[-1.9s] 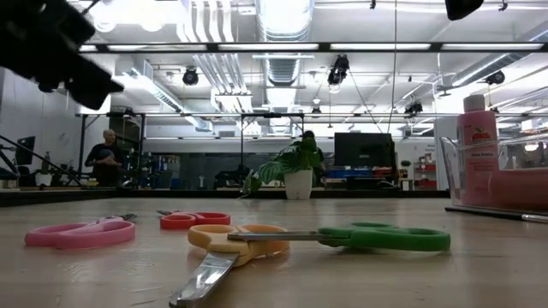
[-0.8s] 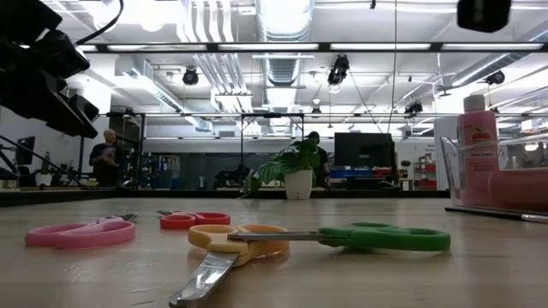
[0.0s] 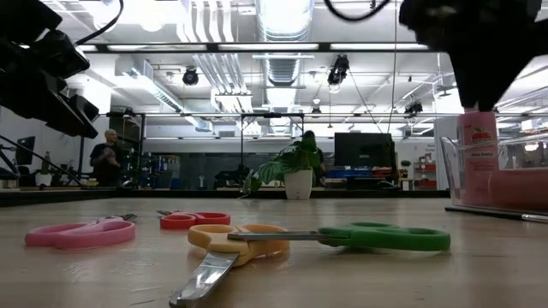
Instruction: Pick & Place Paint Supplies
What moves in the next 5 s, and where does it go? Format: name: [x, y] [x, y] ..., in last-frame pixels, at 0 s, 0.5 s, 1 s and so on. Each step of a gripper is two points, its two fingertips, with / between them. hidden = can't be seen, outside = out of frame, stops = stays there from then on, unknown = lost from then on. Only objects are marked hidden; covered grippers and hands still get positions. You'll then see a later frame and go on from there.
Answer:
black paintbrush: [502, 215] [502, 215] [502, 215] [500, 215] [494, 215] [441, 217] [388, 219] [358, 219] [339, 219] [358, 218] [359, 219]
robot's right gripper: [470, 107]/[484, 110] [483, 176]/[499, 177] [496, 146]/[503, 146] [521, 166]/[501, 167] [516, 219]/[494, 216] [479, 203]/[463, 201] [366, 122]/[378, 129] [332, 181]/[347, 187] [325, 216]/[341, 220] [354, 210]/[368, 208] [353, 204]/[369, 203]

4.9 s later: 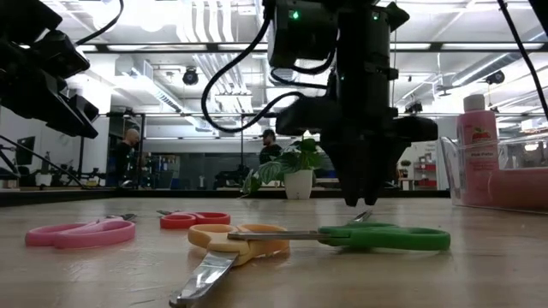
black paintbrush: [359, 219] [362, 219] [370, 218] [396, 218] [394, 209] [389, 149] [387, 21] hidden hidden hidden hidden
robot's right gripper: [353, 206]/[368, 205] [361, 217]/[380, 217] [360, 229]/[379, 229] [375, 231]/[377, 230] [374, 229]/[377, 229] [371, 162]/[373, 163] [417, 20]/[418, 23] outside outside outside outside

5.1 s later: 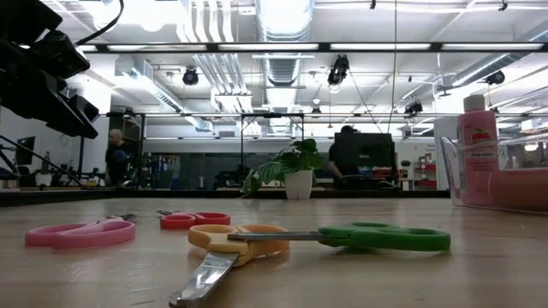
robot's right gripper: outside outside outside outside outside outside outside/[312, 3] [341, 38]/[328, 53] [336, 115]/[316, 125] [357, 215]/[328, 215] [372, 244]/[343, 239]

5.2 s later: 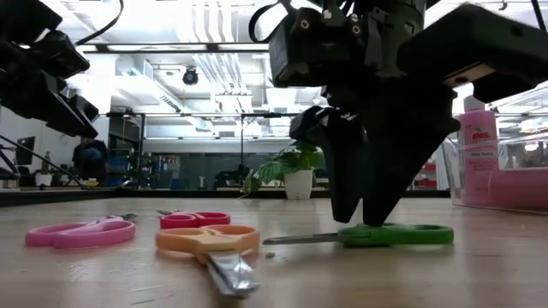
green scissors: [366, 235] [363, 232] [363, 232] [360, 232] [346, 195] [334, 157] hidden hidden hidden hidden hidden
robot's right gripper: [369, 229]/[342, 225] [372, 200]/[348, 200] [368, 236]/[346, 228] [362, 234]/[355, 232] [357, 232]/[356, 231] [331, 105]/[330, 105] outside outside outside outside outside

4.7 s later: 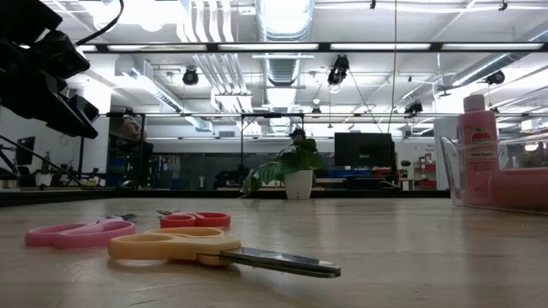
robot's right gripper: outside outside outside [444, 18]/[449, 35] [326, 96]/[337, 105] [266, 125]/[280, 132] [218, 173]/[234, 176] [214, 198]/[231, 199] [224, 219]/[241, 220] [226, 222]/[242, 223] [238, 224]/[240, 224]

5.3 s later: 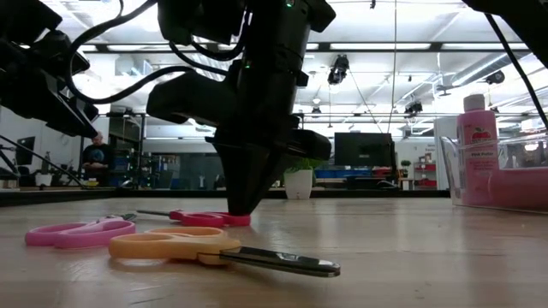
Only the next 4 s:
red scissors: [200, 218] [197, 160] hidden hidden hidden hidden hidden hidden hidden
robot's right gripper: [237, 224]/[238, 224] [234, 167]/[234, 167] outside outside outside outside outside outside outside

